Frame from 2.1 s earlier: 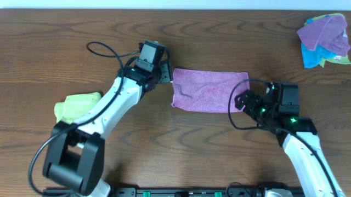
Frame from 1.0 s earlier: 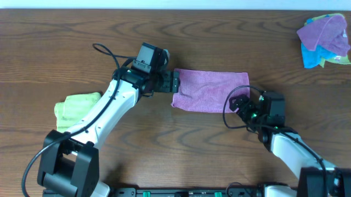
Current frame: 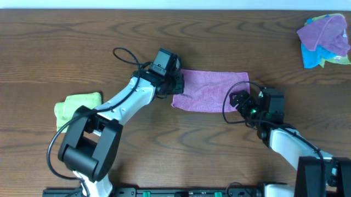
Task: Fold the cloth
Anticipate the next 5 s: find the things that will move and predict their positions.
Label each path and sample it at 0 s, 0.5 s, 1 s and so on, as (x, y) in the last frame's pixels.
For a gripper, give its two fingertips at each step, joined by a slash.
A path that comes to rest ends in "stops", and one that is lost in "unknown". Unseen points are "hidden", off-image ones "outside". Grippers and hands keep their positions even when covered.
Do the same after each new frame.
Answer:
purple cloth: (210, 91) (210, 92) (210, 92) (208, 92) (203, 91) (199, 91) (195, 92) (190, 90) (183, 88) (181, 91) (179, 91)
robot's left gripper: (180, 86)/(180, 86) (182, 96)/(182, 96) (182, 97)/(182, 97) (181, 98)/(182, 98) (181, 98)/(182, 98) (180, 98)/(181, 98) (166, 87)/(167, 87) (160, 84)/(161, 84) (146, 84)/(146, 84) (136, 79)/(136, 79) (136, 79)/(136, 79)
robot's right gripper: (231, 95)/(243, 109) (232, 95)/(243, 108) (235, 100)/(238, 104) (228, 97)/(228, 97) (213, 86)/(213, 86) (201, 91)/(201, 91) (198, 91)/(198, 91) (190, 90)/(190, 90) (175, 89)/(175, 89) (168, 99)/(168, 99) (148, 95)/(167, 94)

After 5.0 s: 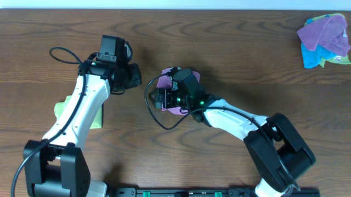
robot's left gripper: (136, 79)/(136, 79) (136, 80)/(136, 79) (141, 81)/(141, 81) (146, 81)/(146, 81) (145, 83)/(146, 83) (139, 94)/(139, 94) (145, 108)/(150, 104) (150, 112)/(157, 97) (160, 112)/(166, 96) (166, 108)/(172, 92) (168, 105)/(175, 89)
robot's right gripper: (148, 95)/(167, 94) (163, 89)/(186, 84) (202, 108)/(229, 102) (227, 137)/(252, 132) (234, 133)/(260, 133) (245, 129)/(272, 133) stops

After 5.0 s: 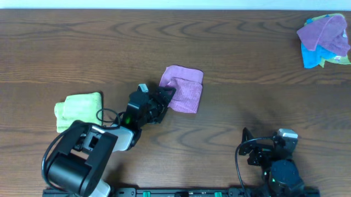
purple cloth: (182, 89) (186, 86) (189, 83) (192, 80) (174, 84) (156, 88) (136, 91) (114, 95) (100, 96) (93, 97) (87, 103)
robot's left gripper: (168, 105)/(175, 89) (174, 99)/(180, 86) (176, 97)/(180, 88) (180, 94)/(180, 94) (171, 93)/(172, 92) (148, 90)/(149, 90) (122, 83)/(123, 83) (97, 88)/(97, 87) (95, 90)/(95, 90) (85, 93)/(85, 92) (75, 99)/(76, 99)

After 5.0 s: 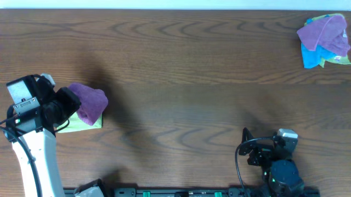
purple cloth: (87, 102) (86, 109) (84, 113) (81, 115) stops
robot's left gripper: (76, 99)/(77, 99) (72, 114)/(72, 114) (70, 122)/(70, 122) (58, 131)/(64, 123) (49, 137)/(64, 115) (61, 122)/(76, 101) (93, 99)/(115, 89) (86, 93)/(114, 86) (74, 97)/(106, 94) (79, 120)/(108, 117) (82, 131)/(111, 129)

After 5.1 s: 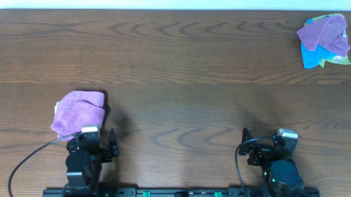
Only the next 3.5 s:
robot's right gripper: (245, 129)/(273, 133) (245, 129)/(273, 133) (245, 129)/(273, 133) (249, 130)/(278, 135) (248, 136)/(277, 135) (251, 135)/(280, 137) stops

